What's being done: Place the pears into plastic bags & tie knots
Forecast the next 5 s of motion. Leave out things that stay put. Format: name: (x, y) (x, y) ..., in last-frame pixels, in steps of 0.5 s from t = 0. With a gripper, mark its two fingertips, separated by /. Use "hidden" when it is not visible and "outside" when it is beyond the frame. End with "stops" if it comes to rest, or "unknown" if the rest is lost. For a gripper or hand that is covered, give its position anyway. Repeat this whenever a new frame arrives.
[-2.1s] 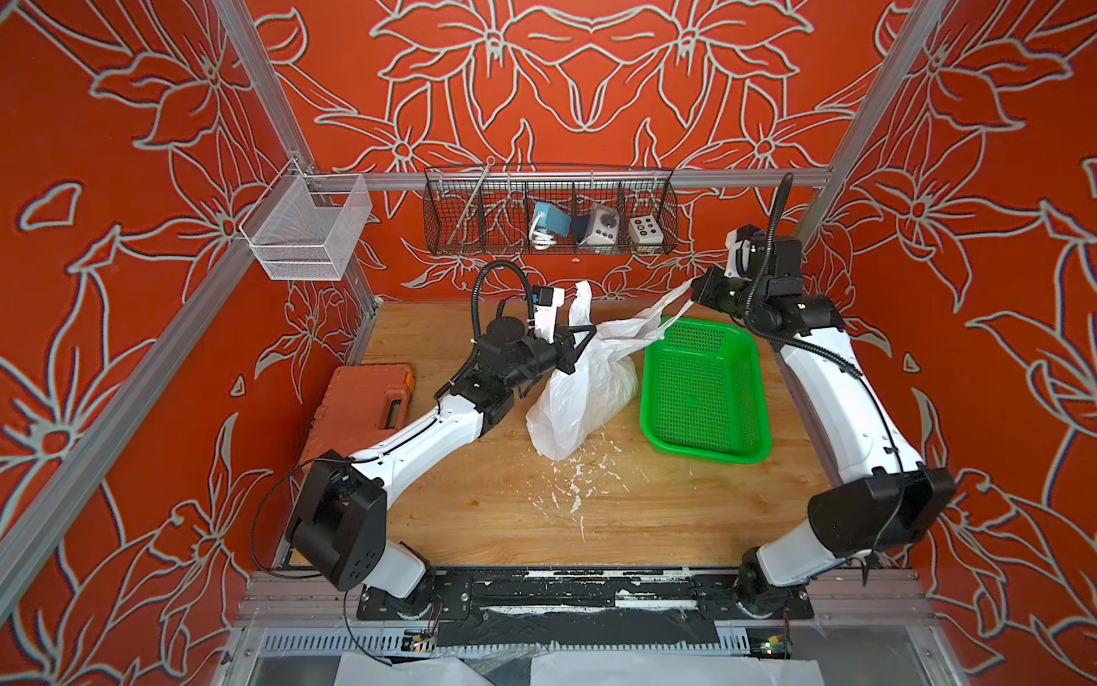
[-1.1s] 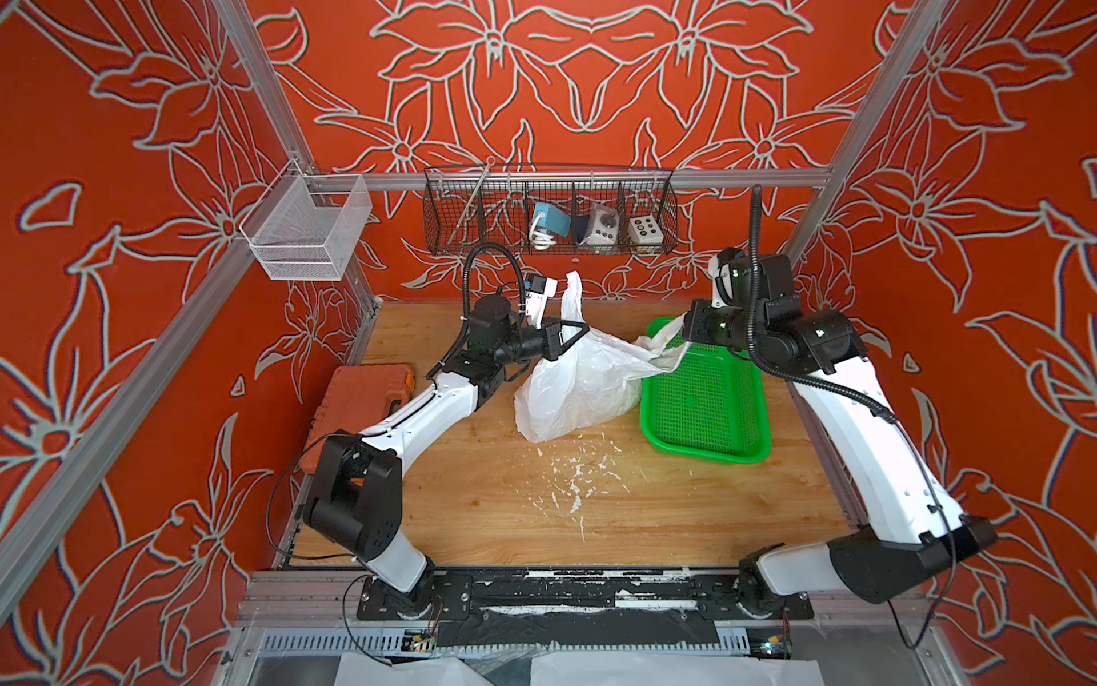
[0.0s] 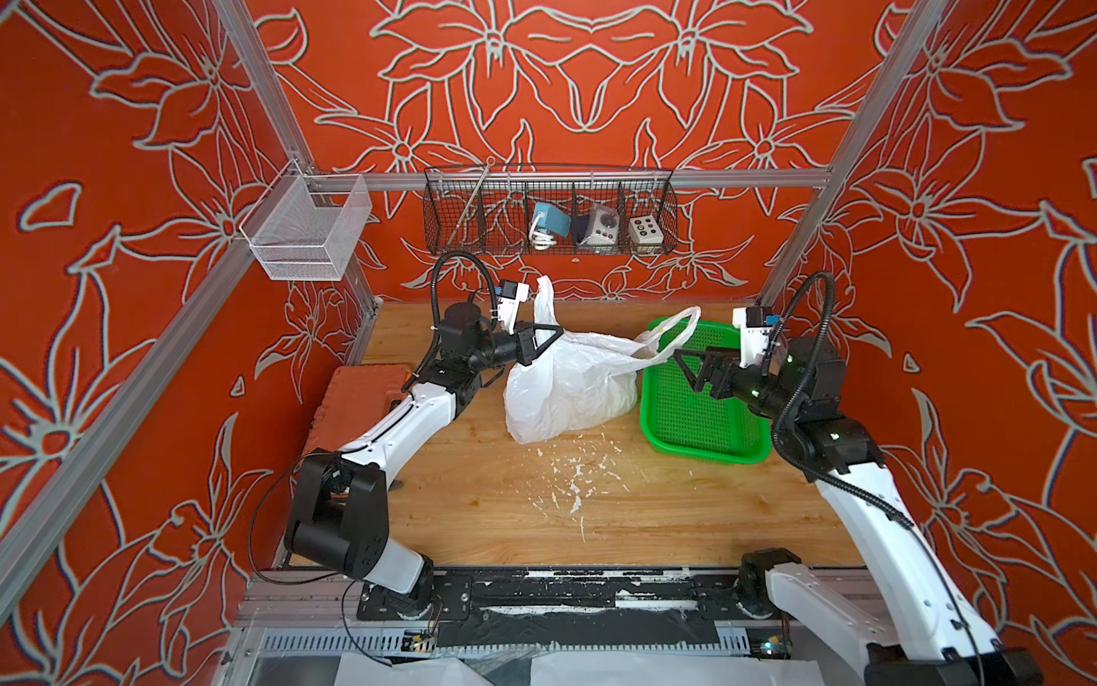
robot's right gripper: (676, 352)/(705, 350) (654, 363)/(676, 361) (639, 336)/(655, 335) (631, 320)/(641, 317) (625, 320)/(637, 317) (593, 319)/(601, 316) (600, 326)/(601, 326) (622, 339)/(639, 334) (609, 346)/(632, 336) (648, 320)/(674, 312) (617, 333)/(638, 323)

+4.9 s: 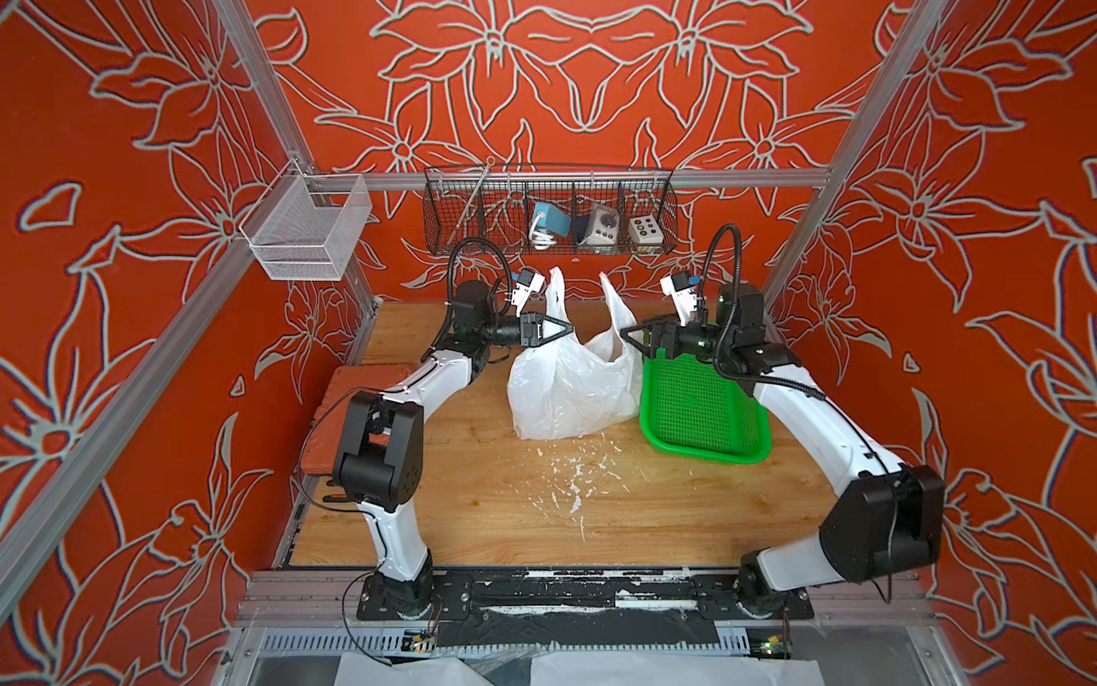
robot's left gripper: (572, 329)/(572, 329) (573, 331)/(573, 331) (572, 331)/(572, 331) (572, 338)/(573, 338) (580, 344)/(580, 344) (573, 353)/(581, 355) (573, 340)/(580, 343) stops
robot's right gripper: (621, 333)/(642, 324) (600, 324)/(617, 315) (611, 322)/(611, 322) (613, 335)/(614, 334) (605, 338)/(606, 337) (605, 340)/(606, 340) (603, 343)/(603, 342) (600, 345)/(600, 344) (599, 343)/(600, 342) (601, 329)/(602, 328) (612, 337)/(641, 323)

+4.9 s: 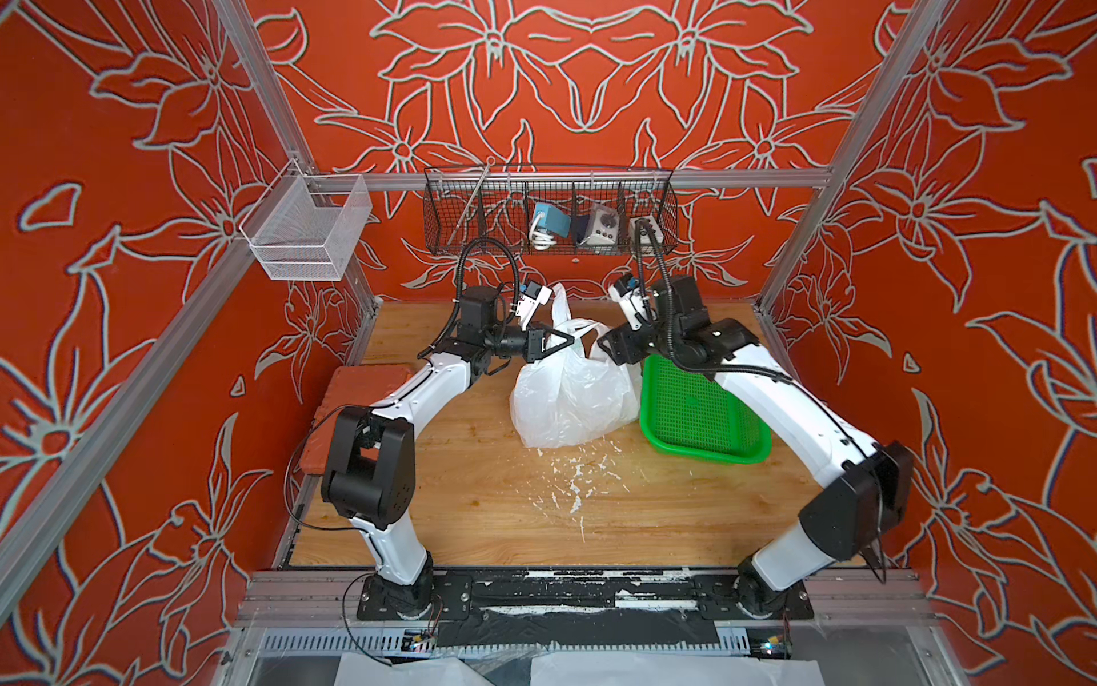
robot's left gripper: (573, 340)/(573, 340) (573, 339)/(573, 340) (578, 343)/(578, 344) (578, 342)/(578, 342) (581, 329)/(582, 330) (583, 337)/(583, 337) (581, 325)/(584, 328) (592, 323)/(599, 327) (598, 348)/(598, 348) (588, 334)/(588, 335) (594, 330)/(595, 330)
robot's right gripper: (600, 341)/(627, 326) (576, 284)/(597, 278) (557, 286)/(566, 288) (559, 288)/(559, 288) (594, 323)/(595, 323) (600, 343)/(601, 342) (607, 347)/(607, 347) (607, 349)/(607, 349) (607, 353)/(608, 353) (619, 335)/(638, 344) (589, 324)/(602, 344)

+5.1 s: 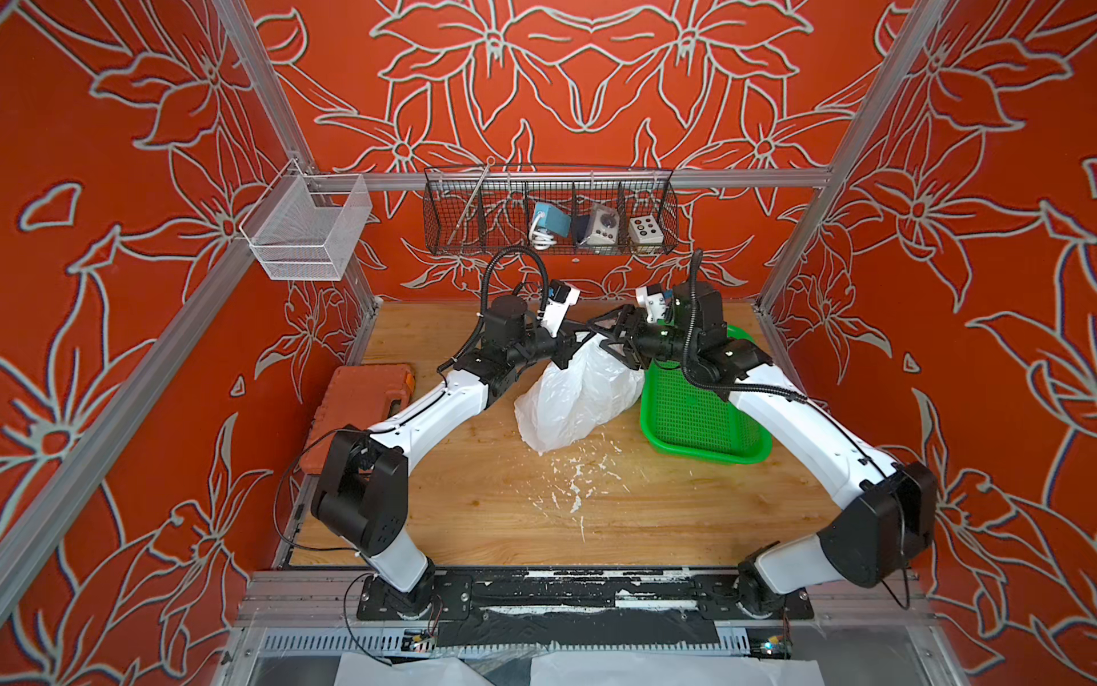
white plastic bag: (579, 393) (579, 394) (579, 396) (574, 391) (577, 377) (588, 372) stops
robot's left gripper: (596, 331)/(596, 331) (598, 335)/(598, 335) (598, 339)/(599, 340) (602, 341)/(603, 342) (566, 329)/(576, 338) (561, 317)/(572, 322) (577, 311)/(587, 315) (584, 314)/(584, 315) (585, 315)/(585, 316) (595, 325)/(599, 325) (601, 326)/(606, 325)
robot's right gripper: (588, 323)/(601, 343) (589, 322)/(600, 343) (590, 322)/(601, 343) (576, 321)/(580, 329) (586, 325)/(586, 325) (594, 321)/(594, 322) (593, 322)/(593, 322) (601, 331)/(600, 336) (610, 331)/(610, 331) stops

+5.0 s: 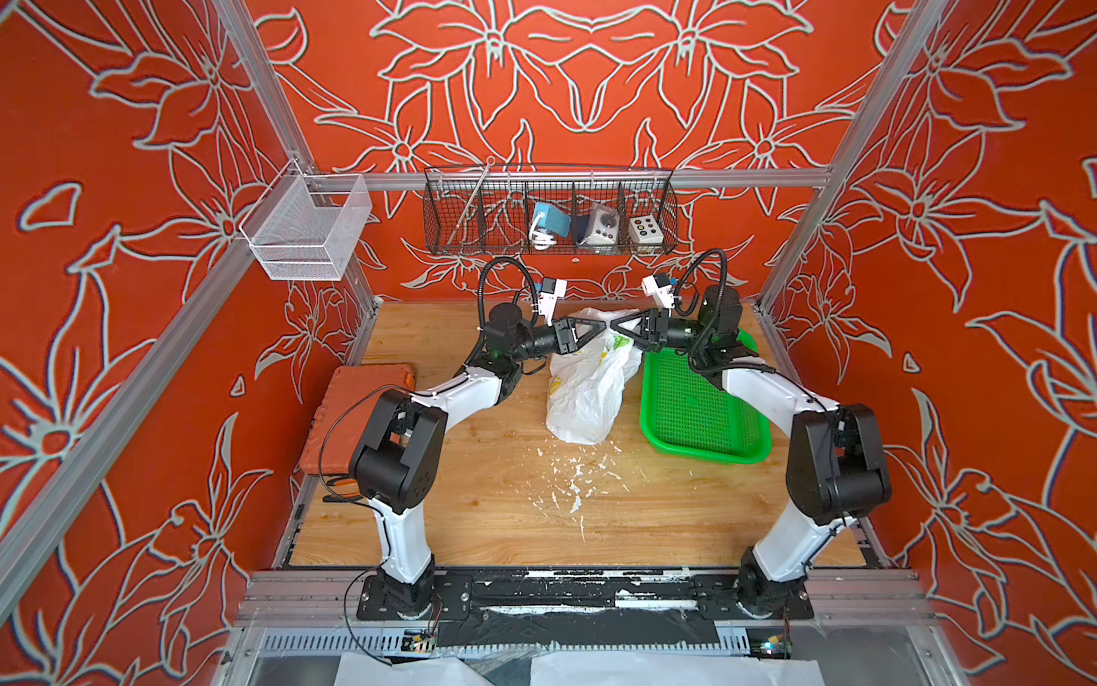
robot's left gripper: (601, 326)/(605, 326) (611, 324)/(614, 324) (610, 330)/(610, 330) (609, 329)/(609, 329) (592, 331)/(597, 330) (601, 321)/(605, 320) (613, 326)/(617, 325) (585, 325)/(588, 322) (602, 341)/(604, 339) (597, 342)/(598, 340) (602, 348)/(602, 348)
robot's right gripper: (610, 325)/(610, 330) (611, 323)/(610, 328) (611, 329)/(611, 334) (615, 339)/(616, 344) (615, 338)/(615, 338) (609, 345)/(609, 345) stops

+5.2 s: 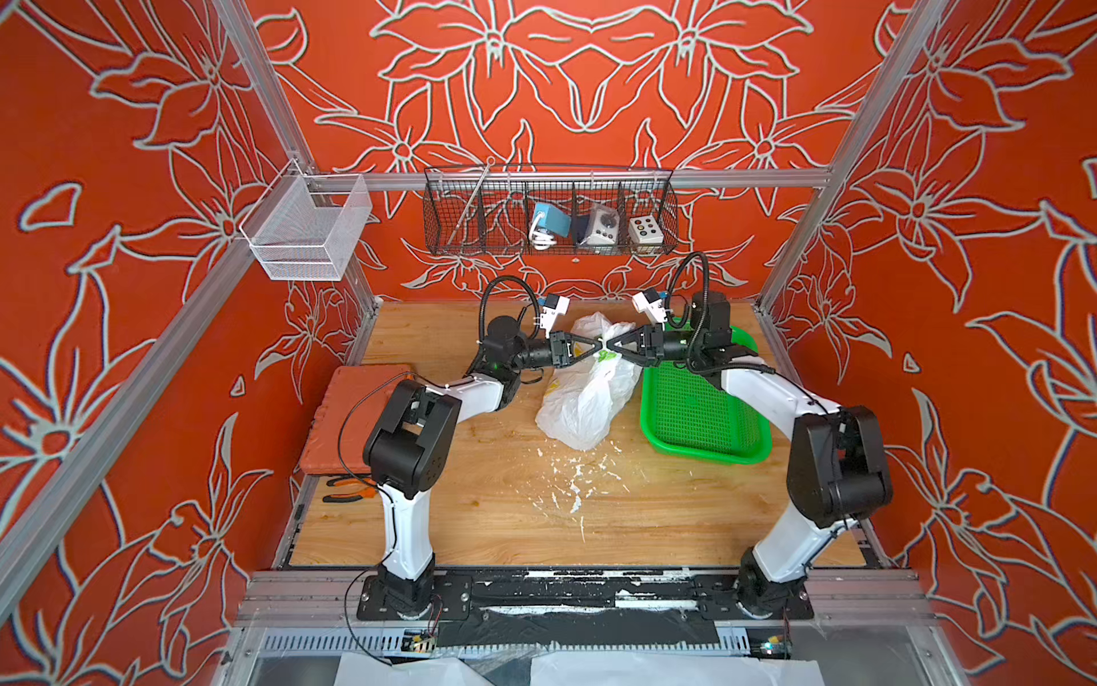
robot's left gripper: (602, 346)/(602, 346) (600, 338)/(600, 338) (601, 338)/(601, 338) (600, 337)/(600, 337) (566, 320)/(566, 320) (605, 329)/(609, 328) (608, 341)/(610, 341) (608, 346)/(610, 346) (615, 345)/(617, 345) stops
robot's right gripper: (608, 344)/(608, 349) (614, 370)/(617, 375) (605, 367)/(608, 371) (605, 364)/(605, 364) (633, 365)/(633, 365) (630, 364)/(633, 368) (643, 354)/(651, 361) (646, 335)/(655, 341) (638, 343)/(650, 349) (642, 326)/(659, 332) (622, 346)/(637, 352)

